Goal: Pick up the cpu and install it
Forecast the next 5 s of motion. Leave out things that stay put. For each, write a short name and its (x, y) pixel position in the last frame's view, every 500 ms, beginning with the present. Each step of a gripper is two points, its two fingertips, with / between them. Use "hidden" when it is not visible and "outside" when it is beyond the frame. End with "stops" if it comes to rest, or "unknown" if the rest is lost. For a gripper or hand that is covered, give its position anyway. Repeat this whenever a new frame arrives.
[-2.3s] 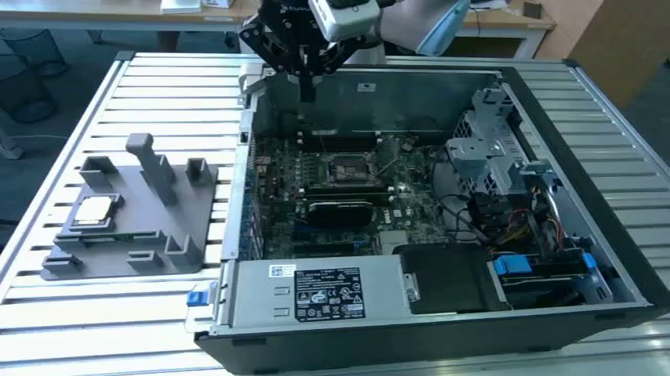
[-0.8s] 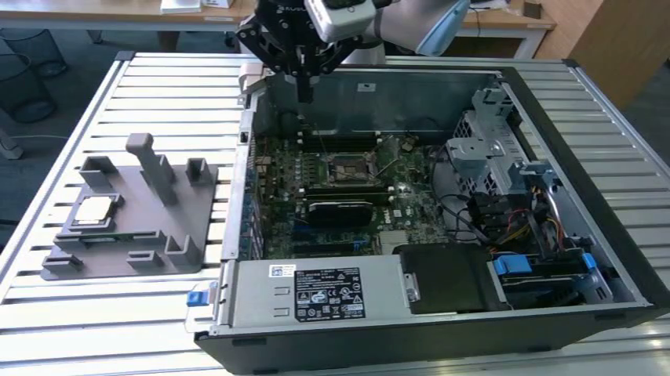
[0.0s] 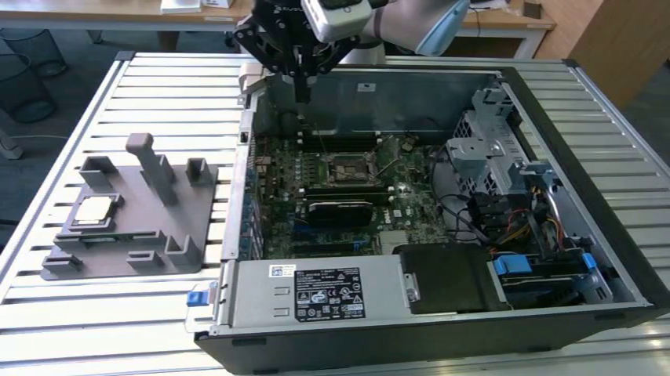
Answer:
gripper: (303, 108)/(302, 108) (301, 108)/(301, 108) (299, 108)/(299, 108) (297, 108)/(297, 108) (296, 108)/(295, 108) (294, 108)/(294, 108) (293, 108)/(292, 108) (291, 108)/(291, 108) stops

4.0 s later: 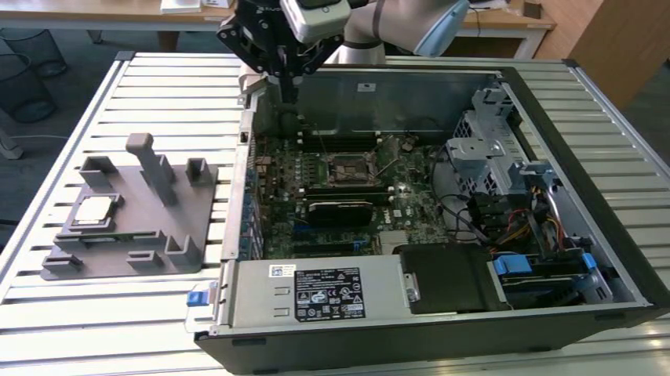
gripper: (290, 108)/(290, 108) (289, 108)/(288, 108) (287, 108)/(287, 108) (286, 108)/(285, 108) (284, 108)/(284, 108) (283, 108)/(282, 108) (281, 109)/(281, 109) (277, 109)/(277, 109) (274, 109)/(273, 109) stops

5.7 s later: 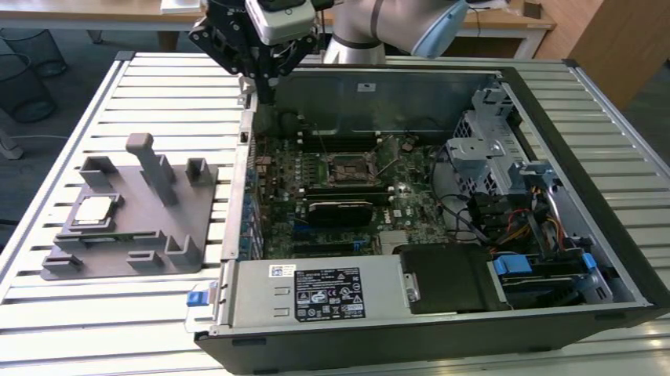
gripper: (268, 110)/(268, 110) (267, 110)/(267, 110) (266, 110)/(266, 110) (264, 110)/(264, 110) (263, 111)/(262, 111) (260, 111)/(260, 111) (258, 111)/(258, 111) (255, 112)/(255, 112) (251, 112)/(251, 112) (247, 112)/(247, 112) (245, 113)/(245, 113)

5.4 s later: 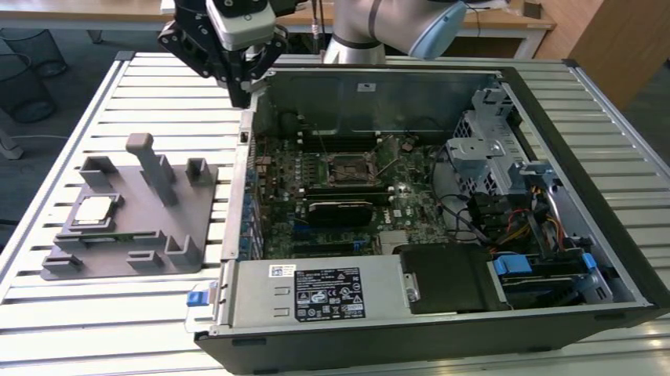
gripper: (243, 113)/(243, 113) (240, 113)/(240, 113) (237, 114)/(237, 114) (232, 114)/(231, 114) (226, 114)/(226, 114) (218, 115)/(218, 115) (208, 116)/(208, 116) (203, 118)/(202, 118) (199, 119)/(199, 119) (196, 120)/(196, 120) (193, 122)/(193, 122)

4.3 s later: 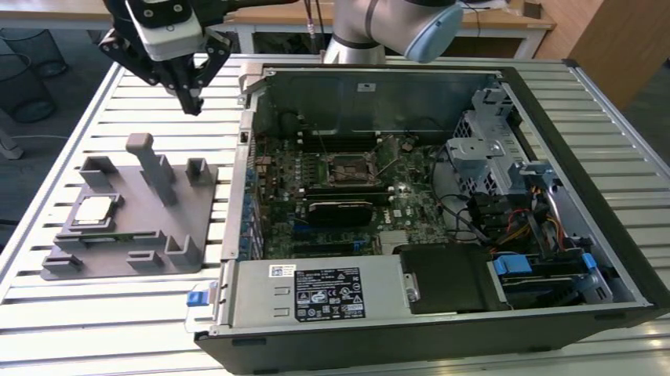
gripper: (197, 120)/(197, 120) (195, 121)/(194, 121) (191, 123)/(191, 123) (187, 127)/(186, 127) (183, 135)/(182, 135) (177, 142)/(177, 142) (165, 144)/(165, 144) (150, 145)/(149, 145) (133, 146)/(133, 146) (122, 150)/(122, 150) (106, 157)/(106, 157)

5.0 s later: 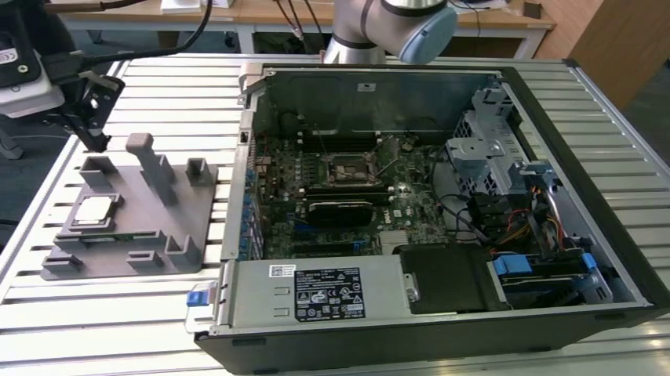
gripper: (106, 157)/(106, 157) (102, 161)/(101, 161) (93, 163)/(92, 163) (83, 164)/(82, 164) (70, 165)/(69, 165) (60, 166)/(60, 166) (54, 166)/(54, 166) stops

